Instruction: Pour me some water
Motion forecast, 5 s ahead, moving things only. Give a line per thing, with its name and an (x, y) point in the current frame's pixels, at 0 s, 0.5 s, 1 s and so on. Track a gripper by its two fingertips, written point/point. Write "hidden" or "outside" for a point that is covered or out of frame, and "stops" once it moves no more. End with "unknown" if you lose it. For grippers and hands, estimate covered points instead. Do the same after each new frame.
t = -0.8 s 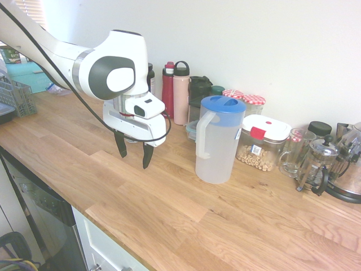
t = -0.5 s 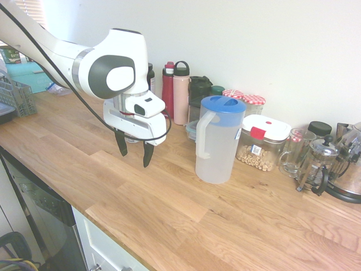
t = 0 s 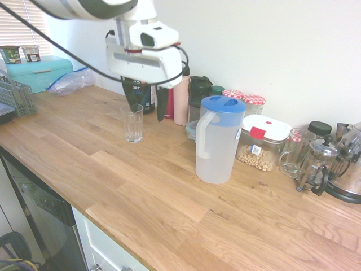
translucent pitcher with blue lid: (219, 139) (219, 139) (219, 139) (219, 139) (219, 139) (219, 139) (215, 135) (208, 130) (178, 115) (153, 114) (137, 116)
gripper: (162, 117)/(139, 109) (208, 118)/(180, 108) (218, 132)/(192, 122) (219, 137)/(193, 126) (218, 138)/(196, 129) (212, 134)/(200, 129) (207, 131)/(205, 130) (199, 117)/(197, 116) (169, 95)/(166, 95) (142, 82)/(139, 83) (139, 90)/(136, 91)

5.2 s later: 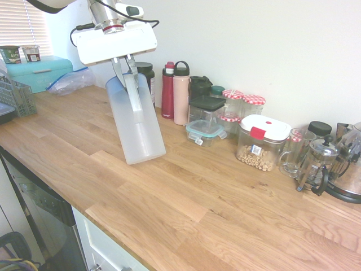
translucent pitcher with blue lid: (136, 118) (135, 118) (141, 117) (144, 117) (149, 108) (157, 100) (194, 104) (219, 114) (217, 127) (215, 138) (213, 147)
gripper: (136, 90)/(134, 91) (136, 87)/(133, 87) (144, 87)/(141, 88) (143, 90)/(141, 91) (146, 87)/(144, 88) (163, 75)/(161, 76) (194, 83)/(191, 83) (215, 103)/(213, 103) (208, 117)/(206, 116) (207, 130)/(204, 130) (205, 140)/(202, 139)

